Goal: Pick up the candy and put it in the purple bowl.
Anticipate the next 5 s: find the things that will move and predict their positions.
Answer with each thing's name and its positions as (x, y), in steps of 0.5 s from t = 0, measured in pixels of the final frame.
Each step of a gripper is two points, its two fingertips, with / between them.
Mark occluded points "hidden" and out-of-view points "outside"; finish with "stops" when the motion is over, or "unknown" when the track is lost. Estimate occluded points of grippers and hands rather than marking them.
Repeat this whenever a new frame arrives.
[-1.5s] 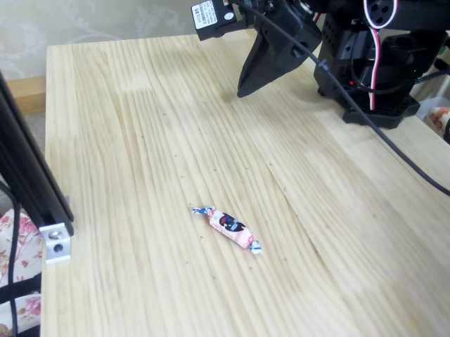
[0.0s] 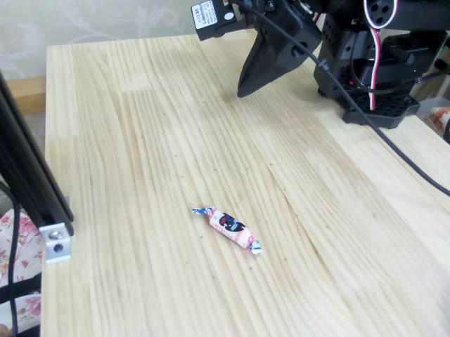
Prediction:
black robot gripper: (239, 96)/(238, 91) (239, 97)/(239, 92) (240, 98)/(239, 93) (228, 89)/(227, 84) (216, 80)/(214, 75) (192, 80)/(189, 74) (186, 96)/(182, 91) (219, 126)/(215, 127) (245, 156)/(240, 164) (244, 189)/(232, 204) (244, 210)/(230, 230)

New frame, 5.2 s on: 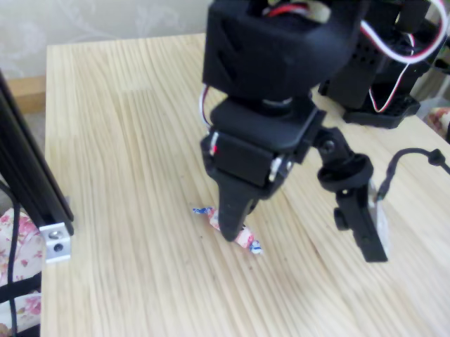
pink wrapped candy: (229, 228) (229, 228) (229, 228) (234, 223) (259, 196) (284, 168) hidden hidden hidden hidden hidden
black robot gripper: (244, 218)/(230, 239) (233, 218)/(215, 245) (229, 220)/(210, 250) (235, 217)/(216, 245) (261, 189)/(242, 210) (287, 160)/(267, 175) outside outside outside outside outside

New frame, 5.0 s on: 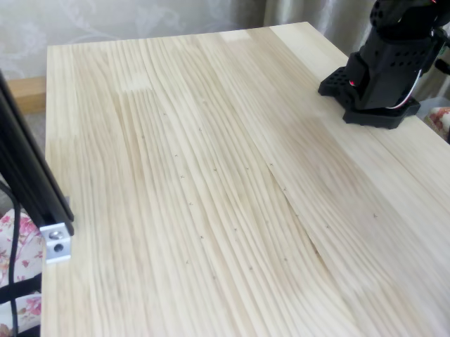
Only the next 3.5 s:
black robot gripper: outside outside outside (210, 70)/(208, 63) (230, 93)/(229, 88) stops

